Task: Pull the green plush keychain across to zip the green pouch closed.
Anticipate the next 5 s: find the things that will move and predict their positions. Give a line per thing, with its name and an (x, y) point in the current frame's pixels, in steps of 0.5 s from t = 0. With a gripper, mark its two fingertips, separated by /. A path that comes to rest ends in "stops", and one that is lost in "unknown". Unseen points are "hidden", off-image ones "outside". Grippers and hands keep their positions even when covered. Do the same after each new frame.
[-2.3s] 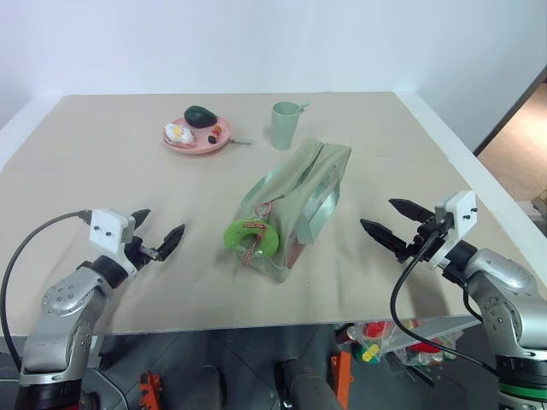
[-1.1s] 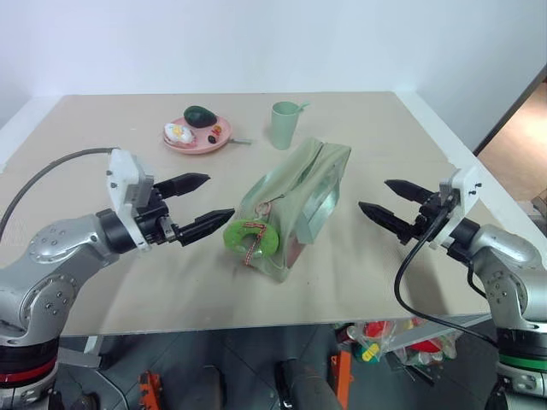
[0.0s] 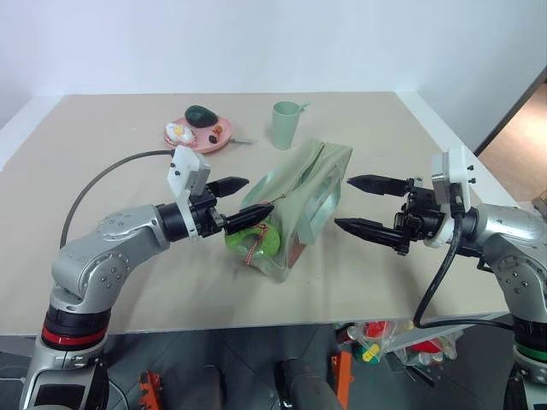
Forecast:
green plush keychain: (252, 237) (244, 233) (227, 220) (213, 206) (211, 203) (212, 203) (212, 201) (210, 195) (206, 188) (204, 188) (209, 182)
left gripper: (250, 181)/(274, 206) (253, 191)/(264, 202) (245, 186)/(250, 192) (240, 179)/(244, 185) (240, 176)/(243, 183) (239, 151)/(242, 182) (226, 150)/(241, 184) (218, 159)/(241, 192) (197, 177)/(220, 202) (172, 193)/(196, 199) (195, 184)/(211, 186)
right gripper: (347, 180)/(334, 220) (348, 183)/(334, 222) (352, 177)/(336, 216) (356, 170)/(338, 210) (357, 175)/(340, 214) (370, 164)/(349, 200) (364, 170)/(350, 191) (356, 178)/(347, 186) (352, 181)/(345, 188) (351, 185)/(343, 192) (352, 186)/(343, 193)

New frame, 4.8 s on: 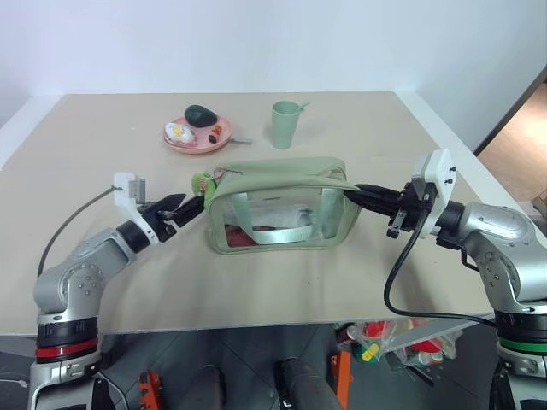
green zippered pouch: (283, 205) (285, 204) (287, 203) (288, 204) (289, 205) (290, 206) (292, 206) (294, 206) (296, 206) (298, 202) (298, 195)
green plush keychain: (204, 188) (225, 164) (250, 133) (267, 145) (267, 152) (267, 158) (268, 159) (268, 158) (268, 157) (309, 137) (404, 146)
left gripper: (186, 195)/(208, 196) (212, 162)/(225, 165) (242, 126)/(247, 129) (254, 144)/(257, 148) (246, 163)/(250, 167) (238, 182)/(242, 187) (238, 187)/(242, 191) (239, 187)/(244, 191) (241, 188)/(246, 192) (242, 184)/(247, 188) (242, 180)/(248, 184)
right gripper: (351, 185)/(343, 192) (353, 187)/(345, 194) (356, 189)/(348, 195) (358, 190)/(349, 199) (360, 192)/(349, 202) (362, 193)/(349, 206) (345, 186)/(331, 204) (310, 174)/(301, 188) (275, 161)/(270, 171) (312, 137)/(308, 145) (397, 154)/(394, 160)

